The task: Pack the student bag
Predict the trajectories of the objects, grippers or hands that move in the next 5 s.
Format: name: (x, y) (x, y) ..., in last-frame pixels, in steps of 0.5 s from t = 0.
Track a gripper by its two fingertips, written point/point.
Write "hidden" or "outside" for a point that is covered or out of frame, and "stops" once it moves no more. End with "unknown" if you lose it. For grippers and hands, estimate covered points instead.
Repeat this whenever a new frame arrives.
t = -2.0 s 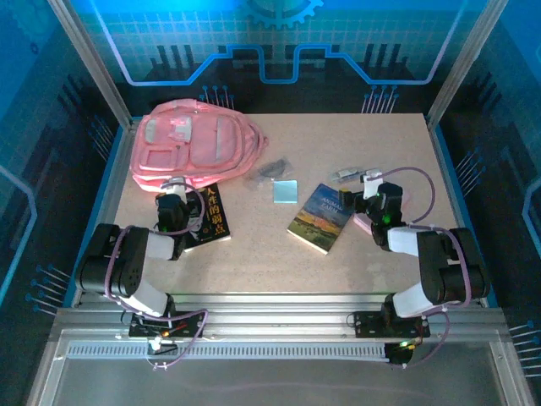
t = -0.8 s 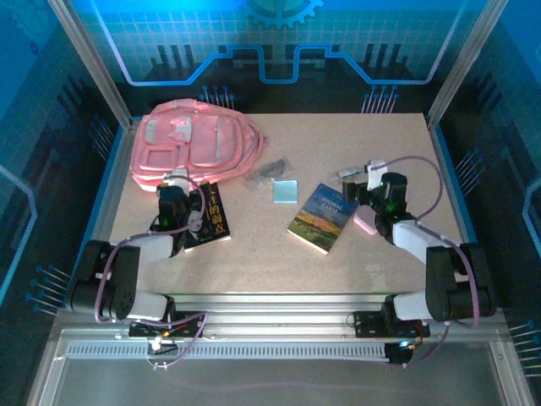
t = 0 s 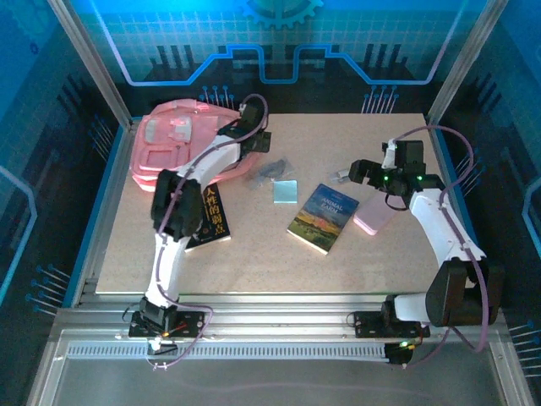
pink backpack: (198, 144) (200, 145) (230, 154) (237, 158) (253, 155) (251, 153) (234, 162) (246, 162) (277, 154) (289, 152) (287, 154)
black book with portrait: (203, 217) (203, 217) (201, 235) stops
robot's left gripper: (232, 137)/(259, 140) (247, 153)/(248, 153) (270, 165)/(270, 165) (277, 181)/(278, 181) (282, 181)/(283, 182) (265, 185)/(266, 185) (250, 206)/(250, 207) (252, 208)/(252, 209) (271, 187)/(272, 188) (209, 177)/(233, 189) (209, 175)/(239, 182)
robot's right gripper: (354, 171)/(381, 179) (349, 173)/(372, 182) (315, 146)/(335, 154) (294, 145)/(298, 148) (314, 149)/(314, 149) (326, 170)/(326, 170) (298, 152)/(316, 163) (278, 167)/(281, 170) (321, 165)/(321, 166) (278, 195)/(288, 201) (314, 175)/(332, 186)

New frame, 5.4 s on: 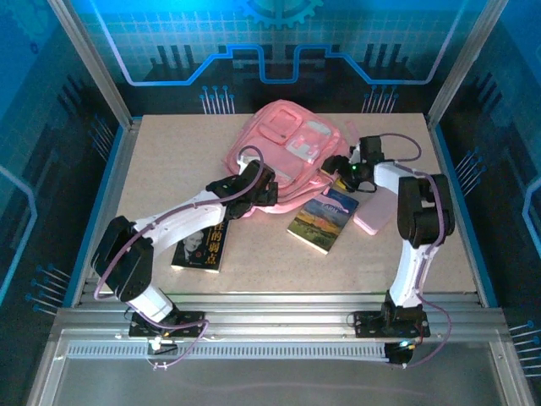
pink backpack: (286, 156) (292, 154) (292, 152) (282, 150) (277, 148) (277, 148) (281, 146) (279, 147) (275, 145) stops
robot's left gripper: (238, 188)/(268, 190) (252, 200)/(281, 199) (243, 166)/(271, 166) (278, 179)/(297, 183) (292, 191)/(306, 194) (294, 180)/(297, 181) (287, 195)/(287, 195) (295, 196)/(302, 197) (300, 169)/(313, 173) (291, 176)/(302, 178) (296, 173)/(308, 175)
robot's right gripper: (323, 170)/(336, 182) (327, 168)/(327, 168) (321, 169)/(321, 170) (305, 167)/(306, 167) (304, 165)/(305, 166) (304, 163)/(304, 164) (313, 164)/(314, 165) (309, 166)/(309, 166) (306, 160)/(306, 160) (308, 152)/(308, 152) (308, 150)/(309, 151)

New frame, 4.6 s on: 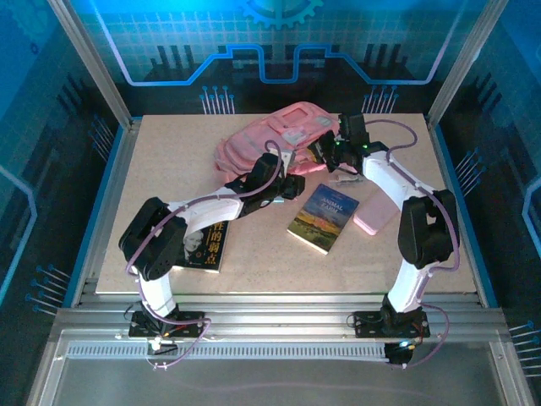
robot's left gripper: (289, 178)/(300, 180) (298, 171)/(310, 173) (296, 165)/(315, 168) (285, 153)/(305, 154) (287, 159)/(299, 160) (294, 168)/(294, 168) (269, 190)/(270, 190) (268, 193)/(268, 193) (304, 190)/(304, 190) (293, 199)/(293, 199) (257, 191)/(258, 191)
robot's right gripper: (308, 151)/(308, 151) (308, 150)/(308, 150) (305, 147)/(305, 147) (301, 135)/(302, 135) (300, 144)/(300, 145) (302, 152)/(302, 152) (308, 158)/(308, 158) (309, 142)/(313, 148) (318, 161)/(331, 184) (298, 177)/(299, 178) (301, 166)/(302, 166)

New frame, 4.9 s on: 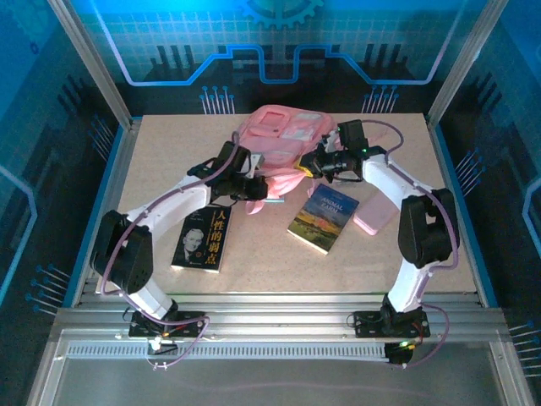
pink backpack: (281, 149) (272, 152) (262, 154) (254, 157) (250, 155) (255, 155) (265, 151) (262, 148) (262, 144) (254, 142) (245, 145)
robot's left gripper: (263, 192)/(263, 192) (268, 200)/(269, 200) (306, 192)/(306, 192) (304, 197)/(305, 197) (279, 199)/(280, 199) (251, 205)/(252, 205) (287, 186)/(287, 186) (277, 194)/(277, 194) (233, 185)/(234, 185) (211, 185)/(224, 180) (230, 192)/(255, 184)
robot's right gripper: (299, 167)/(299, 168) (304, 157)/(305, 158) (313, 152)/(330, 169) (298, 167)/(310, 181) (299, 173)/(301, 174) (309, 170)/(311, 171) (309, 156)/(325, 177) (302, 170)/(303, 172) (301, 162)/(303, 164) (293, 152)/(295, 154) (289, 145)/(305, 158)

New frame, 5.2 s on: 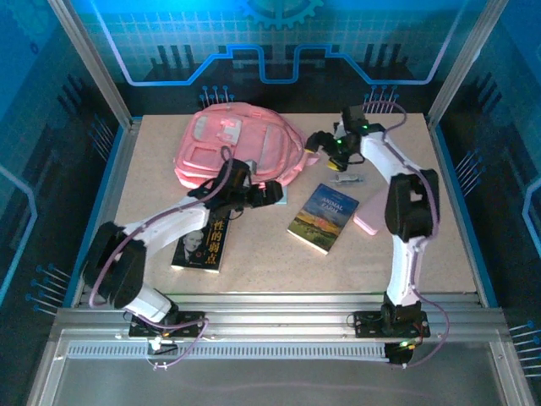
Animal Farm book: (323, 218) (323, 218) (322, 217) (318, 213) (315, 207) (308, 193) (301, 180) (299, 173) (300, 165) (298, 162) (306, 160)
robot's left gripper: (253, 197)/(278, 192) (287, 206)/(308, 205) (287, 219)/(306, 219) (288, 219)/(300, 219) (287, 217)/(308, 216) (279, 178)/(297, 169) (286, 184)/(295, 173) (287, 178)/(288, 177) (285, 161)/(286, 160) (289, 167)/(290, 165) (283, 172)/(294, 159)
robot's right gripper: (307, 151)/(326, 164) (334, 203)/(355, 214) (329, 228)/(342, 237) (325, 215)/(334, 221) (326, 211)/(326, 211) (320, 184)/(320, 184) (311, 183)/(311, 183) (314, 188)/(319, 191) (311, 200)/(326, 221) (301, 180)/(306, 200) (316, 175)/(316, 176)

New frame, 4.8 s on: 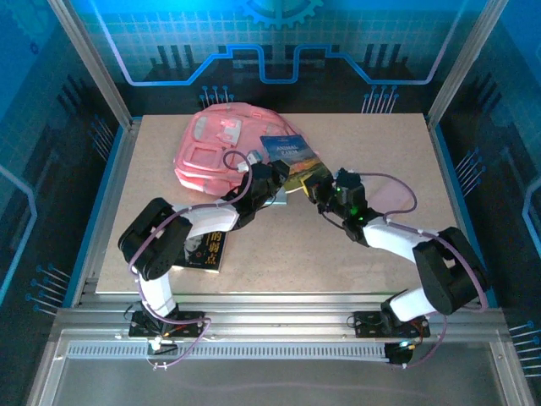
pink backpack: (242, 148) (242, 148) (242, 148) (241, 149) (236, 151) (236, 151) (236, 151) (235, 151) (239, 151) (295, 151) (298, 148)
Animal Farm book: (296, 162) (321, 155) (343, 149) (341, 153) (342, 144) (305, 142) (268, 140) hidden hidden hidden (285, 159)
light blue sticky note pad: (275, 193) (275, 193) (275, 193) (275, 193) (268, 196) (267, 197) (265, 197) (266, 197) (266, 197) (277, 205) (278, 205)
small wrapped silver item: hidden hidden (347, 178) (347, 178) (347, 178) (347, 178) (347, 178) hidden (347, 178) (353, 185) (353, 192)
robot's left gripper: (284, 167)/(285, 165) (275, 149)/(291, 140) (269, 157)/(290, 158) (269, 161)/(281, 162) (272, 161)/(272, 161) (256, 131)/(256, 131) (252, 127)/(252, 127) (257, 117)/(257, 117) (251, 124)/(251, 124) (228, 154)/(236, 149) (237, 193)/(249, 185)
robot's right gripper: (304, 180)/(304, 180) (350, 163)/(350, 164) (354, 163)/(354, 163) (353, 166)/(354, 167) (355, 157)/(356, 158) (346, 152)/(346, 152) (284, 148)/(284, 148) (249, 157)/(249, 157) (258, 152)/(269, 161) (317, 132)/(331, 141) (296, 120)/(310, 127)

